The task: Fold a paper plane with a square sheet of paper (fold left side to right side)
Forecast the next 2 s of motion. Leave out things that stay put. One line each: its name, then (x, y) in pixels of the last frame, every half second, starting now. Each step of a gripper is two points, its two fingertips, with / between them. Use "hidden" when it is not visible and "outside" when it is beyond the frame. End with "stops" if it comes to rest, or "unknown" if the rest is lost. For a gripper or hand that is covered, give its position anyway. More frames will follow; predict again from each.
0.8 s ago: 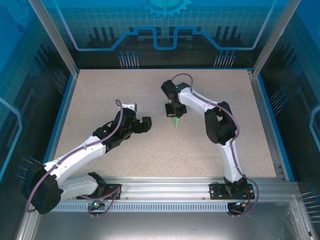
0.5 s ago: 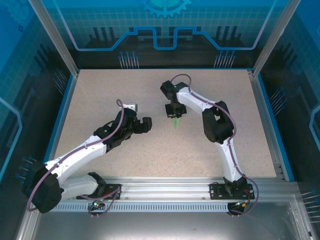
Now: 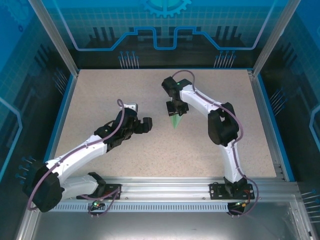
robot's left gripper: (131, 121)/(148, 121) (116, 115)/(133, 109) (102, 111)/(121, 107) (100, 115)/(118, 113) (101, 114)/(118, 112)
robot's right gripper: (173, 115)/(180, 114) (188, 107)/(207, 103) (216, 120)/(234, 121) (209, 113)/(226, 112) (207, 112)/(224, 110)

